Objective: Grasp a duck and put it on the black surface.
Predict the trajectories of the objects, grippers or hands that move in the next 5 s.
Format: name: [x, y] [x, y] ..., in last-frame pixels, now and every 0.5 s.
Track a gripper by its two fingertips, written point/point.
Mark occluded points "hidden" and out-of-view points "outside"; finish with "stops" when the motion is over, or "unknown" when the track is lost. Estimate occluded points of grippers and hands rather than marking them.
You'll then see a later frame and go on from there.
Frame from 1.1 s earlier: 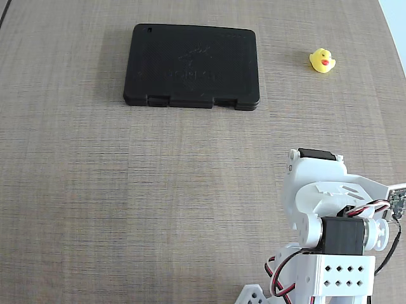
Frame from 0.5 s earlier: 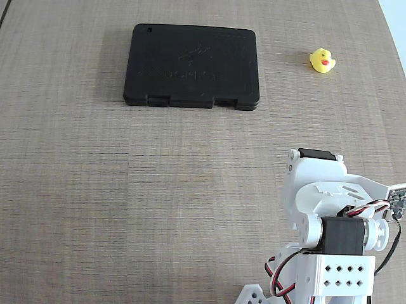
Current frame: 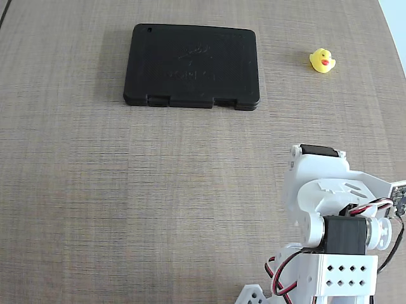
yellow rubber duck: [322, 61] hidden [322, 61] [322, 61] [322, 61] [313, 59] [304, 57] [296, 54] [256, 56] [217, 57] [177, 58]
gripper: [294, 158]/[294, 158] [311, 82]/[317, 49] [300, 53]/[303, 31] [320, 66]/[324, 47] [316, 70]/[320, 45] [323, 74]/[326, 60] [326, 73]/[327, 64] [300, 61]/[300, 52] [225, 64]/[223, 54] [188, 54]/[185, 44] [183, 63]/[181, 53]

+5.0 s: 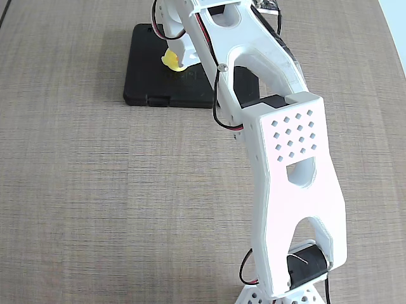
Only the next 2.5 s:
yellow rubber duck: [177, 58] [181, 56] [185, 54] [188, 53] stops
gripper: [183, 63]/[181, 53] [203, 59]/[199, 38] outside [330, 57]/[330, 56] [299, 150]/[299, 149] [289, 172]/[290, 171]

